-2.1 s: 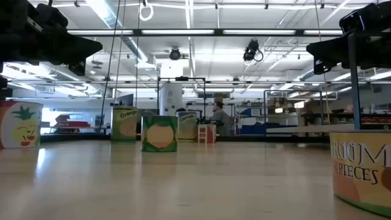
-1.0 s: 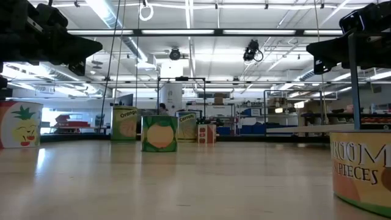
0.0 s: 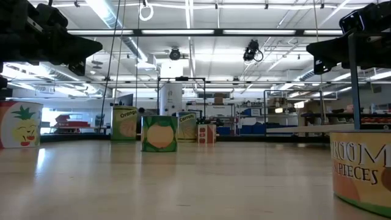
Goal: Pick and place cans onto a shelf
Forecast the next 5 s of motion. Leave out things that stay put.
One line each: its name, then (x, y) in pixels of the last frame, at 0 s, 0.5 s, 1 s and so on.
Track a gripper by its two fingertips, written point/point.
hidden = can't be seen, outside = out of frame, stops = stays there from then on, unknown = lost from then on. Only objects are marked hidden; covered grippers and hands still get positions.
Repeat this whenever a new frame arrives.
green peach can: (159, 133) (159, 133) (159, 133) (159, 133) (159, 133) (159, 133) (162, 133) (169, 134) (175, 129) (213, 113) (254, 133)
robot's left gripper: (101, 48)/(100, 47) (100, 40)/(99, 39) (91, 41)/(89, 38) (108, 72)/(107, 70) (140, 95)/(141, 87) (168, 112)/(173, 111) (162, 119)/(169, 114) (163, 122)/(170, 119) (168, 141)/(177, 141) (224, 112)/(234, 107) (252, 138)/(266, 140)

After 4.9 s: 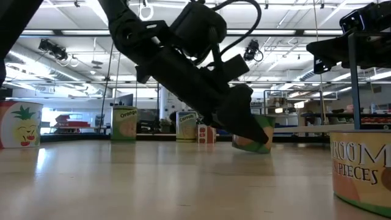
green peach can: (254, 133) (256, 133) (258, 132) (254, 132) (244, 133) (237, 134) (236, 134) (237, 132) (249, 122) (284, 105) (287, 115)
robot's left gripper: (251, 138)/(264, 142) (254, 136)/(271, 137) (258, 138)/(274, 138) (248, 141)/(269, 140) (234, 105)/(252, 106) (194, 83)/(209, 84) (189, 78)/(201, 69) (189, 79)/(200, 70) (188, 79)/(200, 70) (188, 79)/(201, 69) (190, 76)/(202, 65)
robot's right gripper: (308, 48)/(306, 49) (308, 48)/(306, 49) (303, 36)/(302, 37) (312, 8)/(310, 10) (270, 13)/(268, 19) (251, 50)/(240, 57) (227, 103)/(221, 106) (231, 135)/(224, 133) (240, 120)/(239, 119) (277, 108)/(290, 106) (276, 122)/(292, 120)

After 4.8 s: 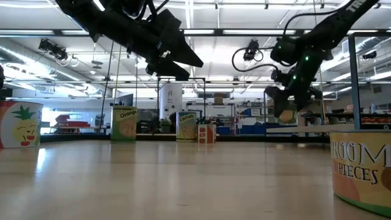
small red can: (206, 134) (206, 134) (206, 134) (206, 134) (206, 134) (207, 134) (218, 114) (275, 81) (299, 89) (318, 100) (321, 115)
yellow mushroom can: (368, 173) (368, 173) (368, 173) (368, 173) (368, 173) (361, 173) stops
robot's left gripper: (190, 76)/(203, 65) (190, 76)/(202, 65) (188, 80)/(199, 70) (176, 64)/(186, 53) (173, 68)/(182, 59) (173, 68)/(182, 59) (173, 68)/(182, 59) (173, 69)/(183, 58) (173, 68)/(183, 57) (174, 67)/(184, 56) (175, 65)/(186, 53)
robot's right gripper: (276, 117)/(290, 116) (278, 114)/(295, 111) (242, 85)/(253, 86) (205, 100)/(216, 98) (199, 120)/(207, 118) (197, 132)/(207, 131) (209, 108)/(217, 108) (267, 77)/(276, 78) (310, 78)/(323, 77) (309, 101)/(326, 99) (309, 114)/(329, 112)

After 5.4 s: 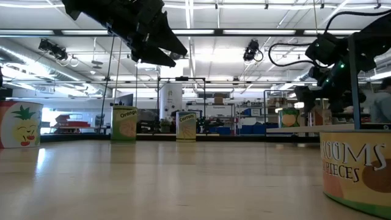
robot's left gripper: (176, 65)/(186, 53) (177, 63)/(187, 50) (177, 62)/(188, 48) (177, 62)/(188, 49) (177, 62)/(188, 49) (177, 62)/(188, 49) (177, 62)/(188, 49) (177, 62)/(188, 49) (177, 62)/(188, 49) (177, 62)/(188, 49) (173, 72)/(189, 62)
robot's right gripper: (305, 111)/(327, 111) (314, 102)/(336, 100) (321, 114)/(343, 109) (310, 114)/(330, 111) (310, 105)/(332, 101) (317, 111)/(339, 106) (312, 106)/(334, 103) (318, 113)/(340, 107) (317, 113)/(339, 108) (308, 95)/(330, 93) (274, 59)/(287, 62)

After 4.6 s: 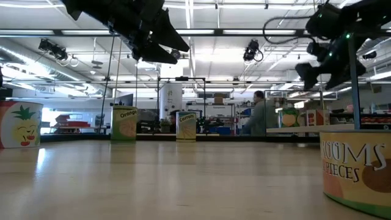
robot's left gripper: (177, 62)/(188, 50) (174, 76)/(190, 68) (171, 97)/(188, 97) (172, 100)/(187, 100) (179, 111)/(194, 113) (185, 111)/(199, 110) (184, 117)/(198, 118) (187, 116)/(200, 116) (165, 103)/(168, 105) (180, 109)/(176, 112) (179, 126)/(170, 130)
robot's right gripper: (304, 90)/(325, 88) (270, 51)/(281, 55) (269, 44)/(275, 50) (268, 38)/(274, 46) (264, 43)/(270, 51) (264, 45)/(269, 53) (264, 45)/(269, 53) (264, 45)/(269, 53) (264, 46)/(269, 54) (262, 43)/(268, 53) (260, 54)/(265, 61)

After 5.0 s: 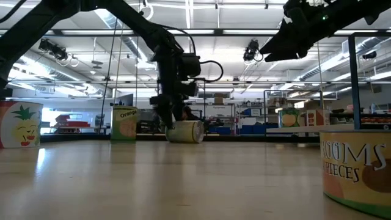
carrots can: (185, 131) (193, 131) (203, 132) (216, 132) (240, 127) (246, 113) (225, 93) (235, 86) (253, 85) (272, 83) (287, 81)
robot's left gripper: (179, 126)/(170, 130) (178, 139)/(174, 144) (186, 140)/(178, 146) (188, 143)/(189, 145) (216, 134)/(217, 134) (230, 119)/(230, 119) (201, 88)/(201, 88) (209, 82)/(209, 82) (212, 79)/(212, 79) (209, 65)/(214, 59) (208, 27)/(214, 16)
robot's right gripper: (260, 54)/(265, 61) (258, 57)/(264, 63) (258, 57)/(264, 64) (259, 58)/(264, 65) (259, 58)/(264, 65) (260, 59)/(263, 65) (244, 67)/(236, 57) (231, 79)/(222, 64) (224, 83)/(217, 70) (231, 75)/(226, 65) (273, 68)/(273, 69)

